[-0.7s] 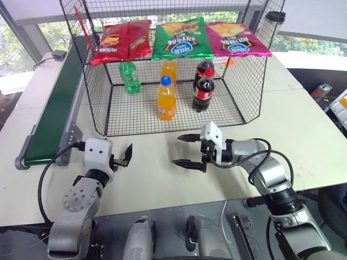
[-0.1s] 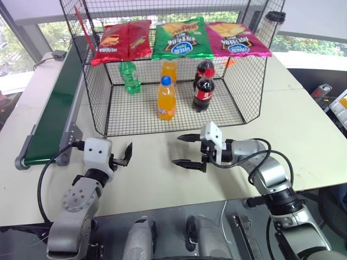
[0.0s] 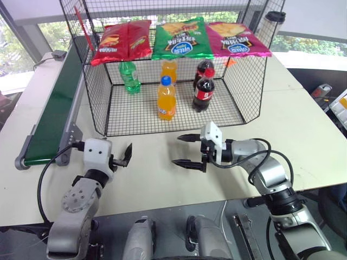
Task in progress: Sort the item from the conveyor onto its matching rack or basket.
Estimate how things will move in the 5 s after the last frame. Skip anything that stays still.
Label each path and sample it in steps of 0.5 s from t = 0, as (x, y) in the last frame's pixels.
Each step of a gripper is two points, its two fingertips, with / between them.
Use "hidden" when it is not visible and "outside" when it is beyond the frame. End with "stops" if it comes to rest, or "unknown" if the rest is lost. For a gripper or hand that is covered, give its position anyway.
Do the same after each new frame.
green soda bottle with yellow cap: hidden hidden (8, 60) (22, 64) (36, 68) (46, 74) (33, 98) (19, 121) (16, 126) (30, 117) (80, 100)
left gripper: (100, 141)/(132, 142) (101, 141)/(132, 142) (100, 141)/(132, 142) (75, 146)/(108, 145) (50, 150)/(85, 147) (27, 154)/(64, 150) (23, 146)/(57, 142) (18, 138)/(50, 134) (18, 132)/(47, 128) (30, 123)/(58, 120) (80, 107)/(106, 106)
right gripper: (177, 138)/(171, 161) (176, 138)/(171, 161) (175, 138)/(170, 161) (173, 134)/(167, 157) (170, 130)/(164, 154) (168, 127)/(162, 151) (168, 128)/(162, 153) (168, 129)/(162, 155) (168, 129)/(162, 154) (169, 128)/(163, 153) (174, 124)/(166, 147)

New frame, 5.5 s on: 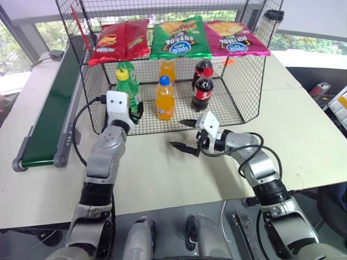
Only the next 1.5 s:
green soda bottle with yellow cap: (128, 93) (130, 100) (128, 105) (129, 105)
left gripper: (124, 101)/(142, 101) (121, 103)/(143, 102) (112, 104)/(138, 103) (104, 126)/(135, 126)

